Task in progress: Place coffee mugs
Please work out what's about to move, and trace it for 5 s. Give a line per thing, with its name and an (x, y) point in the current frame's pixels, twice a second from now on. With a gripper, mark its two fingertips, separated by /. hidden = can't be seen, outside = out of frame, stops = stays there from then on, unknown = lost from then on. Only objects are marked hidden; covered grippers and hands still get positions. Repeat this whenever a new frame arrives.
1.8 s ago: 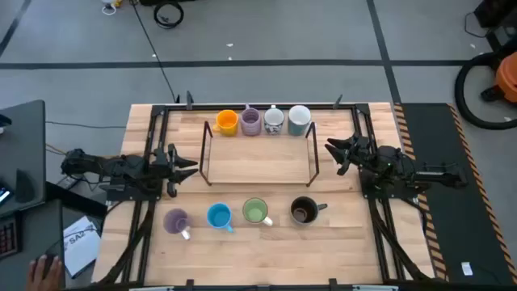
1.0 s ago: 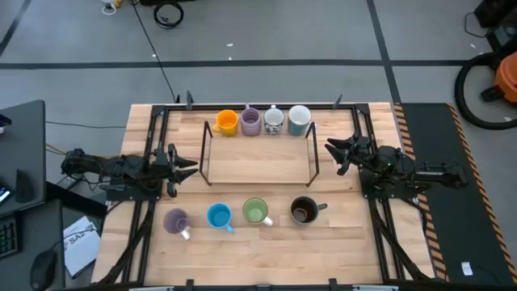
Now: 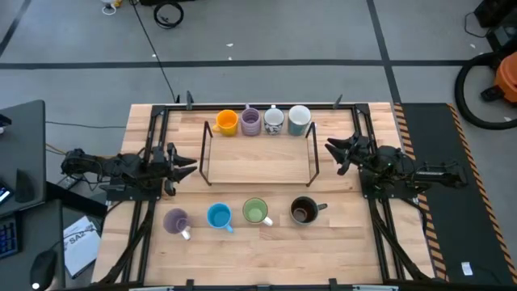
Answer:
robot's left gripper: (197, 162)/(198, 167) (197, 161)/(197, 166) (198, 155)/(198, 160) (209, 143)/(210, 147) (227, 132)/(229, 136) (238, 122)/(241, 126) (236, 126)/(238, 130) (231, 123)/(233, 127) (231, 126)/(232, 131) stops
robot's right gripper: (326, 144)/(328, 139) (331, 136)/(333, 132) (329, 145)/(329, 140) (334, 139)/(335, 133) (336, 140)/(337, 133) (337, 146)/(338, 138) (333, 151)/(334, 142) (336, 148)/(338, 139) (334, 151)/(335, 142) stops

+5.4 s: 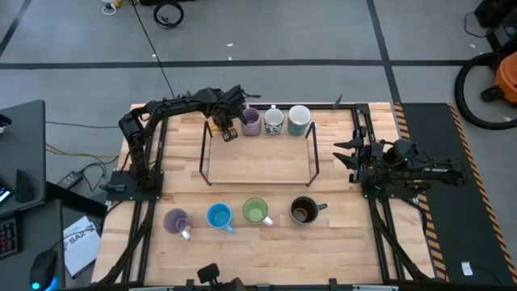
yellow mug: (225, 123) (228, 122) (230, 124) (227, 138) (226, 141) (229, 142) stops
robot's left gripper: (227, 125)/(228, 125) (229, 111)/(230, 111) (238, 125)/(239, 126) (236, 140)/(236, 140) (233, 146)/(234, 146) (232, 145)/(232, 146) (236, 150)/(235, 150) (231, 149)/(231, 149) (228, 149)/(228, 150) (229, 150)/(228, 151) (232, 148)/(227, 155)

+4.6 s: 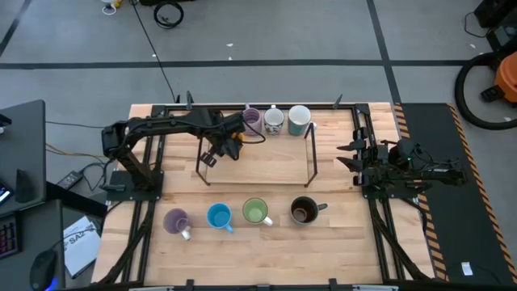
robot's left gripper: (229, 150)/(227, 152) (232, 146)/(228, 153) (238, 140)/(242, 147) (242, 138)/(248, 142) (239, 143)/(245, 147) (242, 143)/(244, 145) (235, 146)/(236, 146) (232, 148)/(232, 148) (223, 155)/(222, 156) (222, 154)/(222, 155) (221, 151)/(221, 152)

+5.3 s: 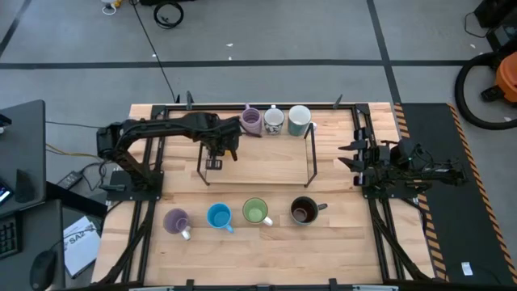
robot's left gripper: (223, 150)/(223, 151) (221, 148)/(221, 153) (227, 140)/(227, 148) (240, 127)/(240, 135) (248, 124)/(248, 129) (252, 114)/(253, 122) (255, 118)/(257, 125) (253, 121)/(255, 127) (251, 126)/(252, 127) (246, 127)/(246, 128) (242, 134)/(242, 135)

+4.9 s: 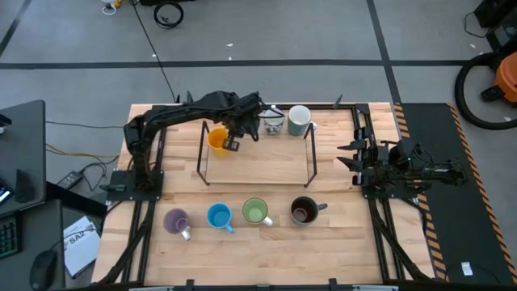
robot's left gripper: (244, 132)/(243, 133) (246, 146)/(246, 146) (248, 152)/(248, 153) (245, 151)/(245, 152) (245, 151)/(245, 152) (245, 151)/(245, 152) (244, 149)/(244, 152) (243, 147)/(243, 153) (242, 147)/(241, 153) (262, 127)/(263, 133) (277, 120)/(278, 127)

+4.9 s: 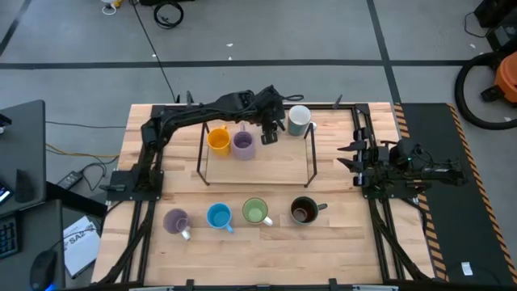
white patterned mug: (274, 120) (274, 120) (274, 120) (274, 120) (274, 120) hidden hidden hidden hidden (268, 144) (268, 142)
robot's left gripper: (277, 119)/(278, 126) (268, 118)/(269, 124) (278, 112)/(280, 118) (275, 121)/(276, 127) (274, 124)/(274, 129) (272, 130)/(272, 131) (267, 130)/(267, 130) (270, 136)/(270, 137) (272, 152)/(272, 153) (269, 154)/(269, 155) (269, 149)/(268, 150)

